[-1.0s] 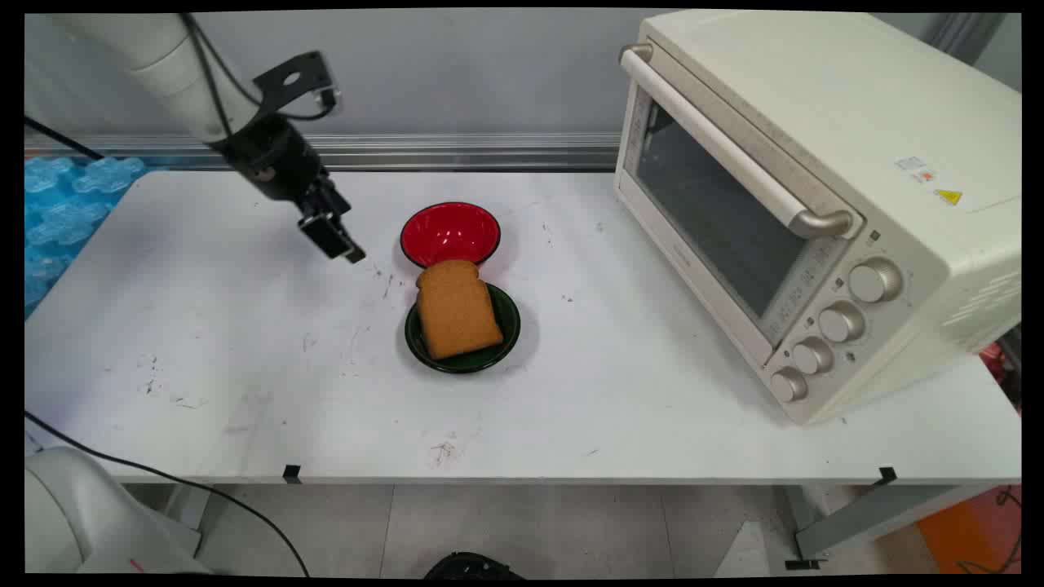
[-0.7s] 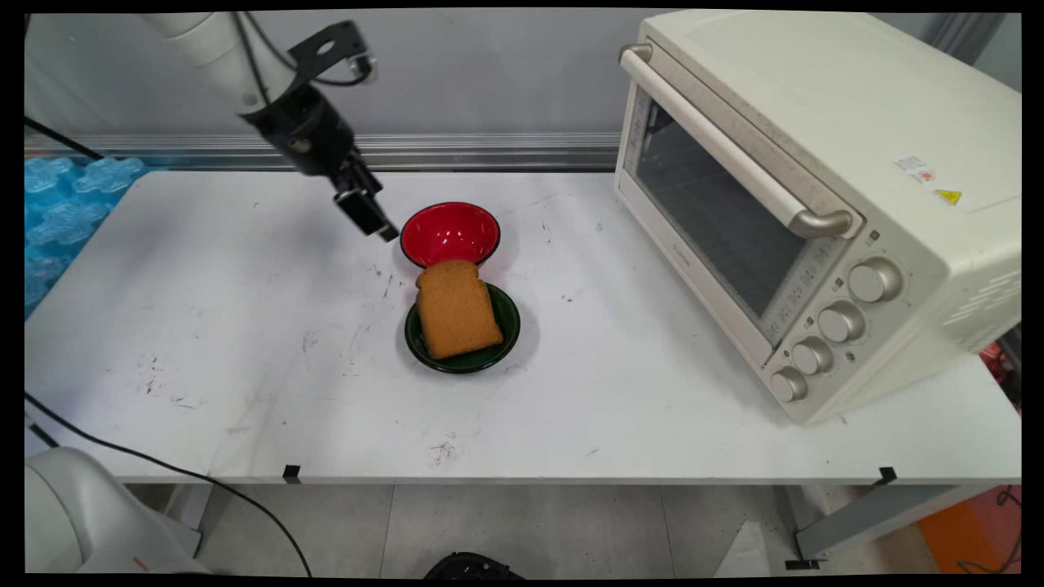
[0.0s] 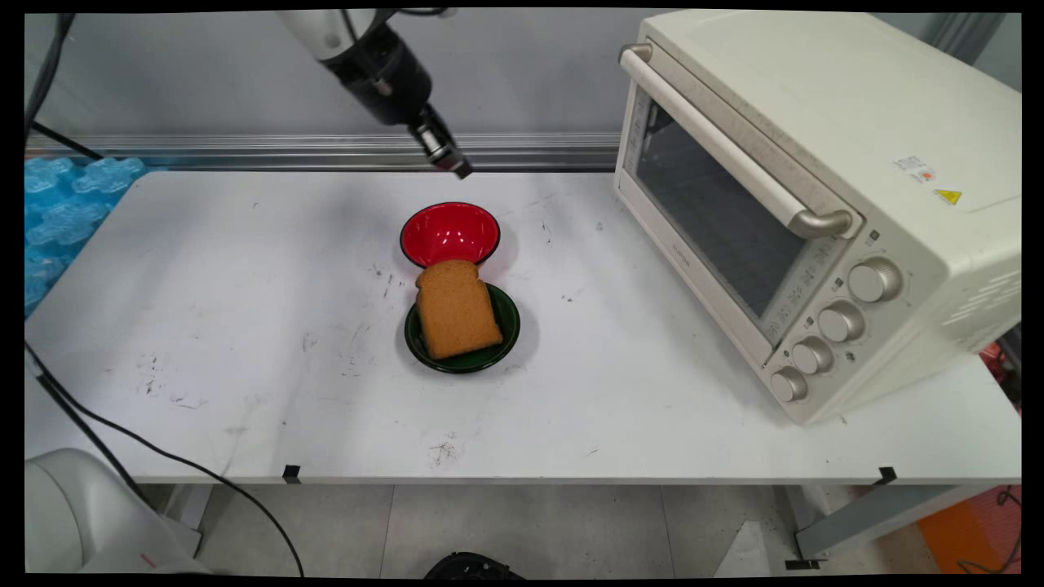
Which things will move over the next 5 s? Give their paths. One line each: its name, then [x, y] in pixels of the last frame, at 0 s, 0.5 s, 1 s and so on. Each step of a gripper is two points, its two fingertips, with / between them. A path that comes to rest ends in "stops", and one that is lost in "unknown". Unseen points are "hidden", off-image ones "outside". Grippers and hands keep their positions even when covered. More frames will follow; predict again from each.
oven door with handle: [719, 205] [719, 205] [719, 205] [719, 205] [719, 205] [719, 205] [719, 205] [719, 205] [713, 208] [702, 212] [687, 219]
black robot gripper: [465, 174]/[449, 166] [523, 138]/[509, 129] [571, 105]/[557, 95] [612, 73]/[597, 61] [653, 57]/[634, 44] [672, 67]/[653, 55] [689, 78]/[669, 67] [692, 92]/[675, 81] [682, 106]/[666, 97] [660, 122]/[644, 113] [633, 140]/[617, 130]

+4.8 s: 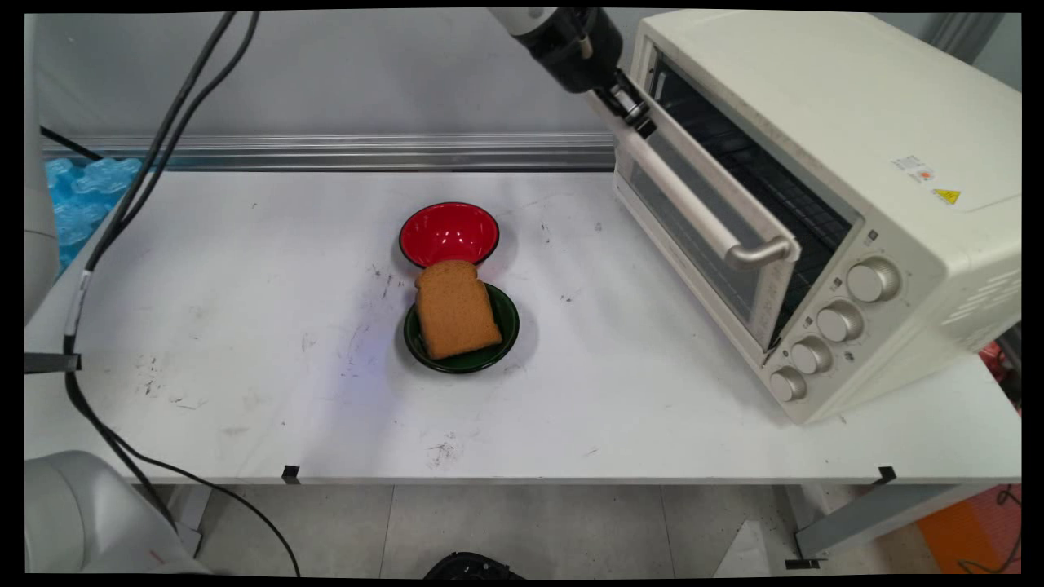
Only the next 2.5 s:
oven door with handle: [695, 215] [676, 224] [658, 233] [643, 244] [635, 253] [626, 268]
black robot gripper: [648, 132]/[631, 122] [611, 151]/[596, 142] [578, 170]/[564, 162] [561, 191]/[547, 183] [551, 209]/[535, 205] [533, 232]/[517, 226]

